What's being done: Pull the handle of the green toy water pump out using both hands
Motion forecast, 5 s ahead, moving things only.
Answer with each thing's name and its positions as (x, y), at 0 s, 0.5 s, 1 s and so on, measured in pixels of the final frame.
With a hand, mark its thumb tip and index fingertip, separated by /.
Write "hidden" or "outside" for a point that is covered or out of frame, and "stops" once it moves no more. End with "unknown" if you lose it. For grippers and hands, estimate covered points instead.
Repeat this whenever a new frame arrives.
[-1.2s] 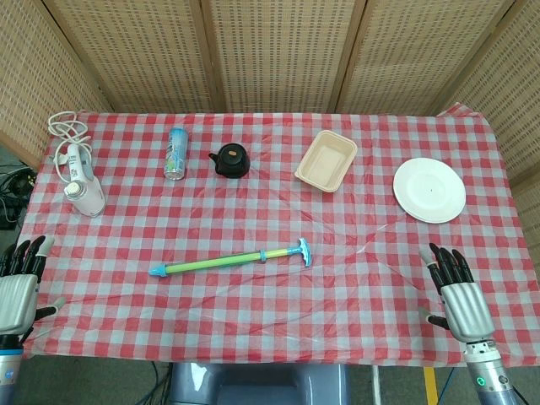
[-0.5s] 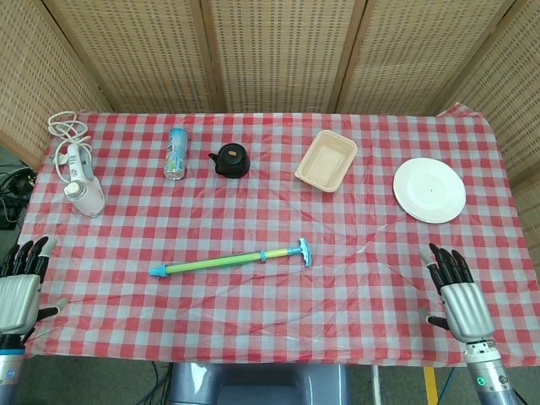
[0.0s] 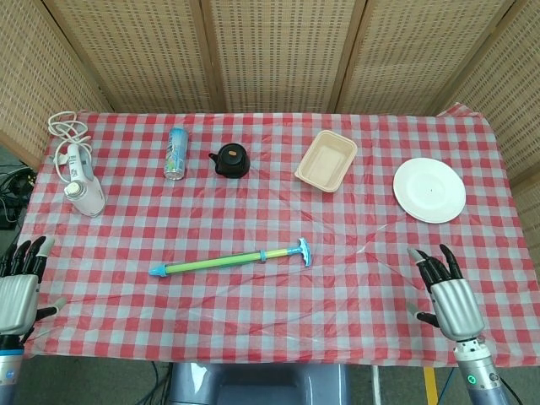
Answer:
green toy water pump: (231, 261) (231, 261) (231, 261) (231, 261) (231, 261) (232, 260) (236, 257) (241, 258) (246, 244) (248, 231) (244, 225)
left robot hand: (64, 300)/(52, 239) (62, 296)/(47, 236) (60, 294)/(45, 235) (59, 293)/(43, 234) (52, 289)/(33, 230) (51, 289)/(32, 230) (51, 289)/(33, 230) (56, 289)/(37, 230) (65, 274)/(50, 213) (91, 243)/(86, 188) (133, 226)/(134, 188)
right robot hand: (408, 305)/(409, 249) (361, 290)/(354, 248) (317, 279)/(303, 250) (298, 269)/(285, 245) (288, 266)/(279, 246) (288, 263)/(280, 245) (291, 263)/(283, 248) (296, 262)/(291, 247) (304, 250)/(300, 237) (308, 239)/(303, 226) (306, 233)/(301, 221)

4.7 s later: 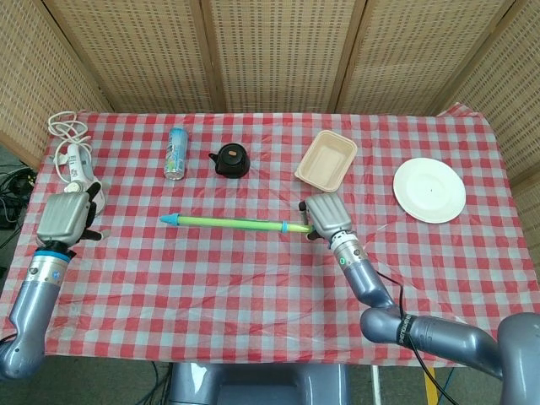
left robot hand: (108, 233)/(108, 185) (149, 221)/(152, 190) (164, 232)/(174, 202) (170, 230)/(176, 202) (173, 227)/(178, 207) (171, 228)/(175, 210) (159, 237)/(161, 219) (146, 240)/(148, 223) (138, 240)/(140, 223) stops
right robot hand: (309, 234)/(304, 221) (304, 233)/(300, 221) (305, 230)/(301, 218) (306, 230)/(302, 218) (307, 230)/(304, 218) (313, 230)/(310, 218) (329, 227)/(325, 214) (341, 224)/(337, 212) (352, 219)/(350, 208) (361, 217)/(360, 206) (367, 218)/(365, 207)

